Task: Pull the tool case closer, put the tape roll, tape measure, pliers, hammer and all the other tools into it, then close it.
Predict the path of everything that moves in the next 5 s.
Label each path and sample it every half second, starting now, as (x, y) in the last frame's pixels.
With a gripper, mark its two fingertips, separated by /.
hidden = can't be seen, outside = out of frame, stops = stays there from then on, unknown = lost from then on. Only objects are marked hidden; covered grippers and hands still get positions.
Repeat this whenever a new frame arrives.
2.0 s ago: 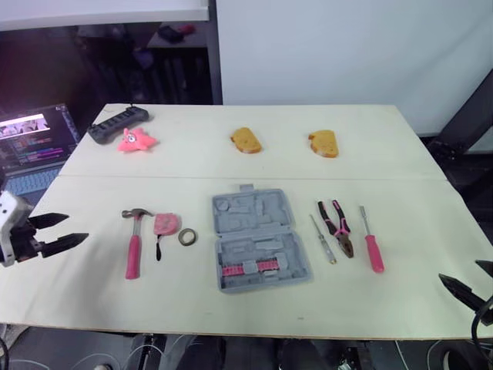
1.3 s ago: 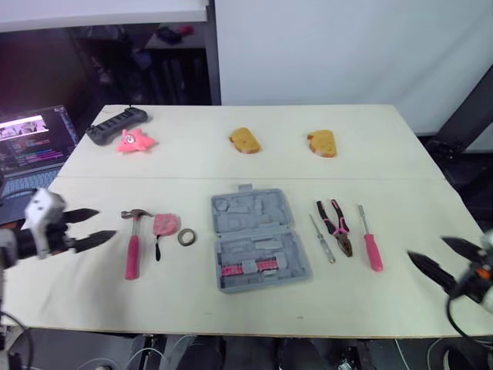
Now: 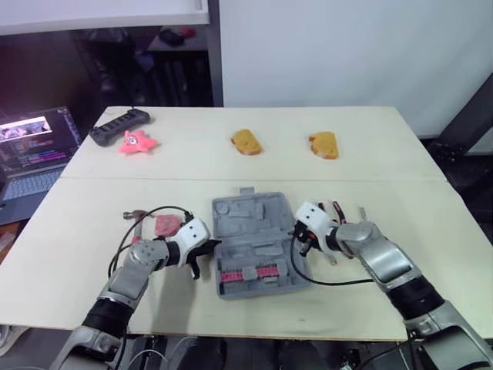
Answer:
grey tool case: (257, 244) (251, 277) (250, 284) (251, 291) (252, 297) (256, 299) (264, 303) stops
left gripper: (222, 241)/(218, 241) (214, 267)/(211, 265) (213, 272)/(210, 270) (213, 278)/(210, 276) (214, 284)/(211, 281) (217, 287)/(214, 285) (223, 292)/(219, 290) (226, 292)/(222, 290) (226, 292)/(223, 290) (226, 292)/(222, 290) (206, 288)/(202, 285)
right gripper: (289, 234)/(294, 228) (288, 271)/(293, 264) (288, 277)/(293, 270) (289, 284)/(294, 276) (291, 289)/(296, 281) (299, 289)/(304, 281) (306, 288)/(310, 280) (306, 290)/(311, 280) (306, 290)/(311, 281) (306, 291)/(311, 282) (322, 294)/(328, 283)

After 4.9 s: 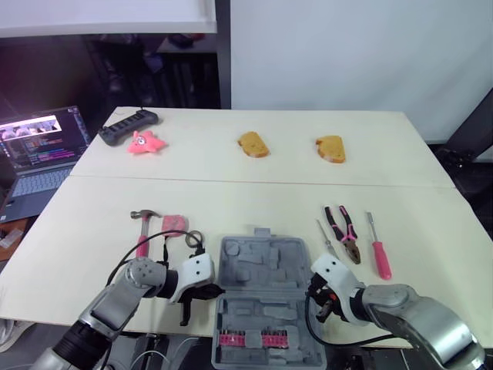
black tape roll: (194, 239) (191, 239) (190, 239) (191, 239) (189, 239) (188, 241) (187, 244) (199, 244) (214, 243) (226, 243) (227, 246)
left gripper: (226, 291)/(222, 289) (129, 275)/(122, 267) (70, 267)/(54, 252) (127, 261)/(114, 236) (175, 261)/(174, 230) (184, 259)/(187, 236) (189, 252)/(191, 242) (201, 251)/(203, 244) (215, 251)/(217, 244) (226, 251)/(229, 244) (228, 255)/(233, 247)
right gripper: (305, 293)/(310, 282) (389, 296)/(398, 286) (442, 303)/(462, 288) (362, 281)/(384, 252) (288, 265)/(300, 229) (274, 265)/(283, 229) (271, 265)/(280, 229) stops

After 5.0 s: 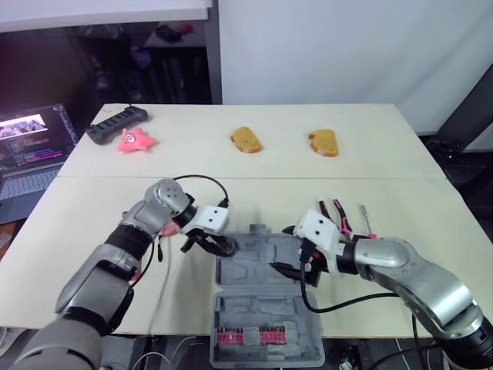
left gripper: (228, 255)/(233, 247) (220, 257)/(233, 228) (226, 252)/(234, 233) (232, 247)/(235, 238) (230, 240)/(231, 233) (226, 233)/(226, 225) (206, 222)/(205, 214) (83, 244)/(72, 230) (80, 261)/(62, 242) (144, 253)/(134, 241) (208, 245)/(205, 240)
right gripper: (269, 264)/(282, 230) (269, 264)/(282, 230) (269, 263)/(282, 230) (269, 263)/(282, 230) (273, 259)/(288, 227) (279, 254)/(295, 222) (302, 258)/(320, 229) (381, 287)/(409, 262) (390, 287)/(418, 261) (342, 275)/(366, 247) (295, 264)/(313, 233)

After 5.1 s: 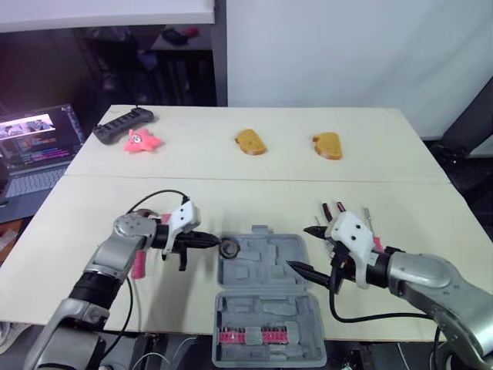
left gripper: (220, 244)/(220, 240) (223, 244)/(222, 241) (225, 245)/(225, 242) (226, 244)/(226, 241) (226, 243)/(225, 239) (226, 242)/(225, 238) (229, 243)/(229, 239) (234, 245)/(233, 241) (226, 245)/(225, 240) (168, 239)/(161, 226) (137, 240)/(125, 223)
right gripper: (286, 261)/(303, 230) (285, 260)/(303, 230) (285, 259)/(304, 230) (285, 257)/(304, 229) (285, 254)/(305, 227) (285, 251)/(305, 225) (285, 251)/(305, 224) (285, 251)/(306, 224) (293, 253)/(315, 228) (334, 267)/(362, 245) (354, 271)/(384, 250)

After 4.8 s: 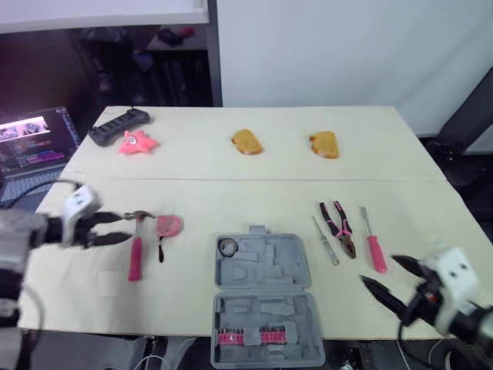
pink tape measure: (170, 225) (172, 225) (173, 224) (179, 223) (179, 223) (173, 246) (167, 269) (162, 287) (162, 287) (161, 286) (162, 281)
left gripper: (132, 235)/(123, 217) (144, 247)/(127, 231) (156, 258)/(131, 245) (183, 237)/(158, 235) (182, 237)/(171, 235) (173, 263)/(165, 260) (165, 290)/(158, 285) (158, 311)/(154, 303) (160, 307)/(159, 291) (162, 303)/(163, 279) (166, 296)/(168, 265)
right gripper: (359, 275)/(391, 256) (347, 266)/(374, 240) (334, 257)/(358, 225) (282, 270)/(292, 227) (286, 266)/(297, 224) (287, 268)/(299, 227) (289, 270)/(300, 230) (290, 271)/(303, 232) (293, 268)/(307, 230) (296, 265)/(312, 228) (296, 263)/(313, 228)

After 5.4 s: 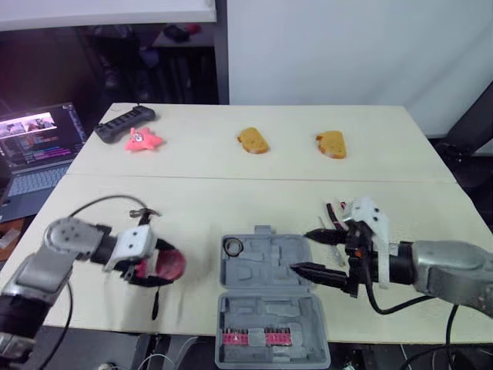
pink tape measure: (170, 264) (232, 254) (266, 267) (301, 280) (335, 294) (340, 295) (344, 296) stops
left gripper: (173, 281)/(175, 248) (235, 272)/(239, 237) (228, 281)/(230, 243) (220, 290)/(220, 250) (213, 299)/(211, 256) (215, 301)/(215, 256) (217, 302)/(218, 255) (213, 303)/(214, 257) (207, 313)/(210, 267) (207, 314)/(209, 267) (206, 317)/(208, 271)
right gripper: (290, 266)/(303, 234) (226, 264)/(233, 257) (260, 275)/(267, 269) (293, 286)/(300, 281) (327, 298)/(334, 293) (324, 294)/(331, 290) (320, 291)/(328, 287) (338, 295)/(360, 284) (363, 311)/(359, 270) (353, 316)/(350, 277) (351, 311)/(349, 281)

